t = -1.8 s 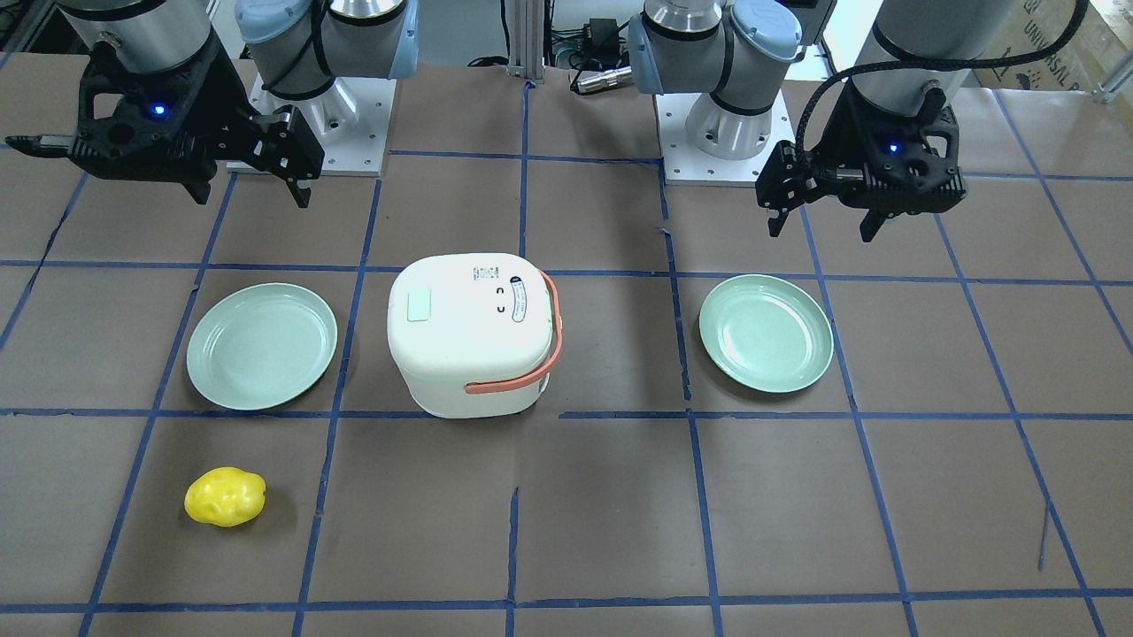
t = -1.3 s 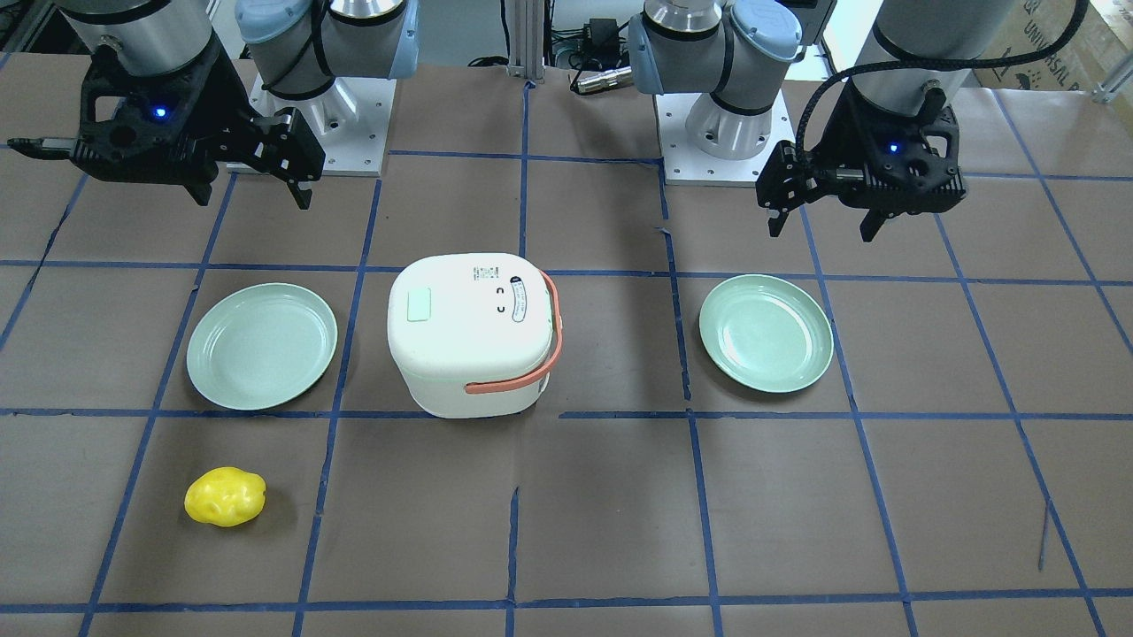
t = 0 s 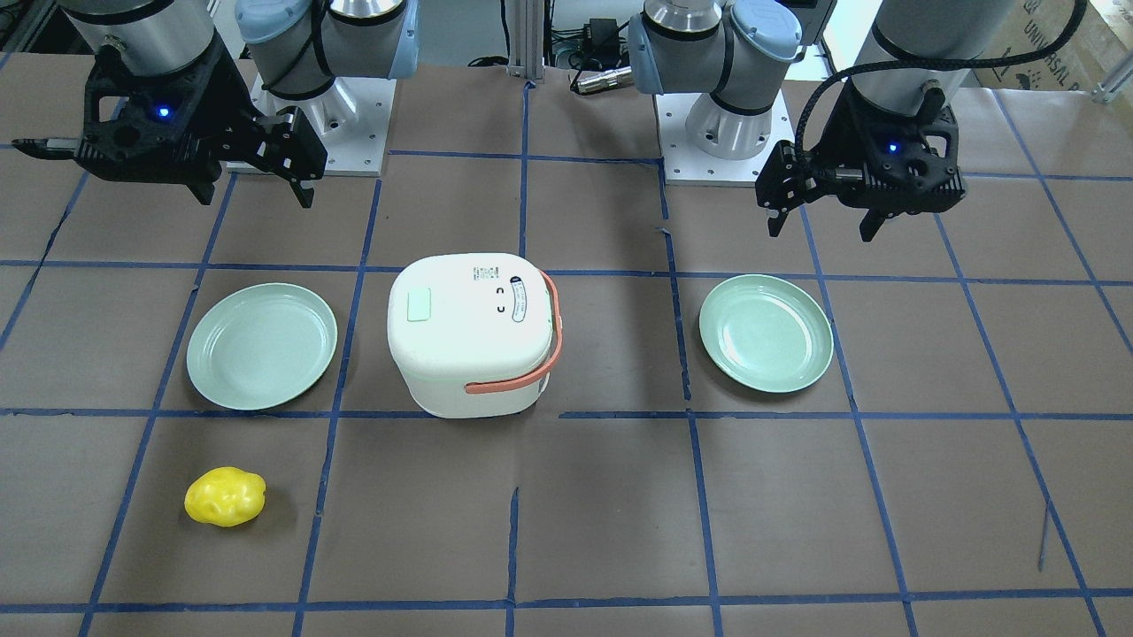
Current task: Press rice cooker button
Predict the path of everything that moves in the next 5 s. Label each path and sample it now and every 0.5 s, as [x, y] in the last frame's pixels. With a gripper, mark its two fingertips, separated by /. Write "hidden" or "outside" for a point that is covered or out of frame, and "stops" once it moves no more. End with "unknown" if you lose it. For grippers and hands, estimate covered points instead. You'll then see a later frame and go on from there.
robot's right gripper: [304, 201]/[210, 200] [303, 203]/[210, 202] [311, 204]/[231, 205] [304, 211]/[300, 211] [390, 256]/[390, 256] [404, 259]/[403, 259] [407, 282]/[407, 282] [410, 294]/[410, 294] [413, 298]/[413, 298] stops

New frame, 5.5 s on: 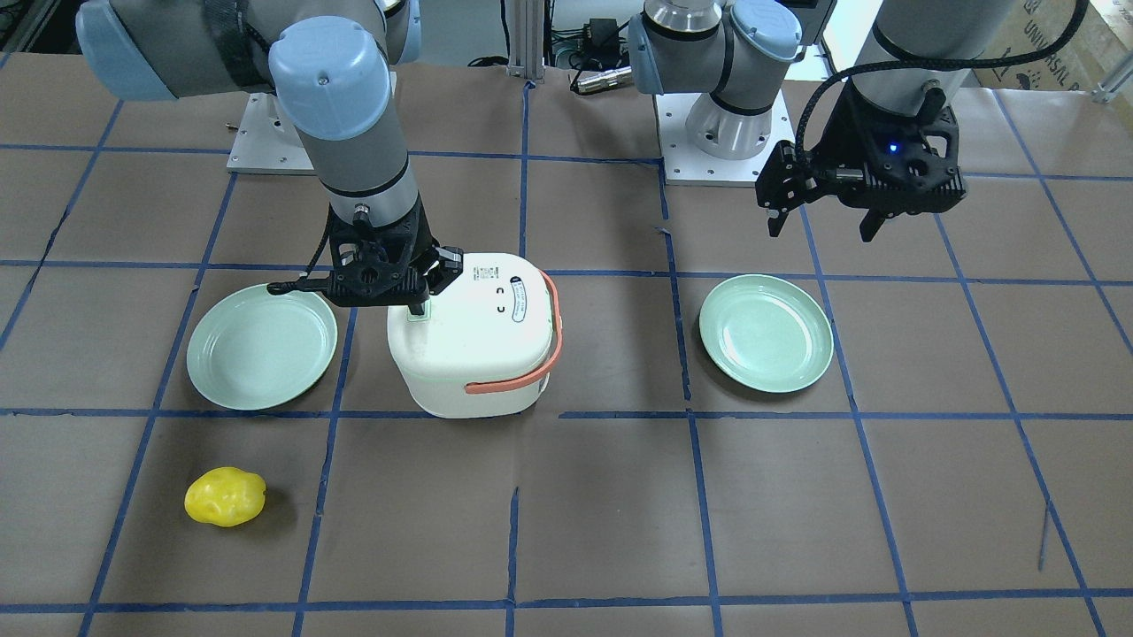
white rice cooker lid: [469, 311] [469, 311] [469, 311] [469, 311] [469, 311] [470, 310] [471, 305] [473, 299] [496, 287] [520, 274] [540, 264]
robot's right gripper: [418, 306]/[417, 306] [418, 306]/[417, 306] [418, 306]/[418, 306] [418, 307]/[418, 307] [419, 307]/[419, 307] [418, 306]/[418, 306] [415, 303]/[415, 303] [403, 298]/[376, 300] [352, 282]/[286, 286] [305, 246]/[208, 251] [297, 224]/[199, 228]

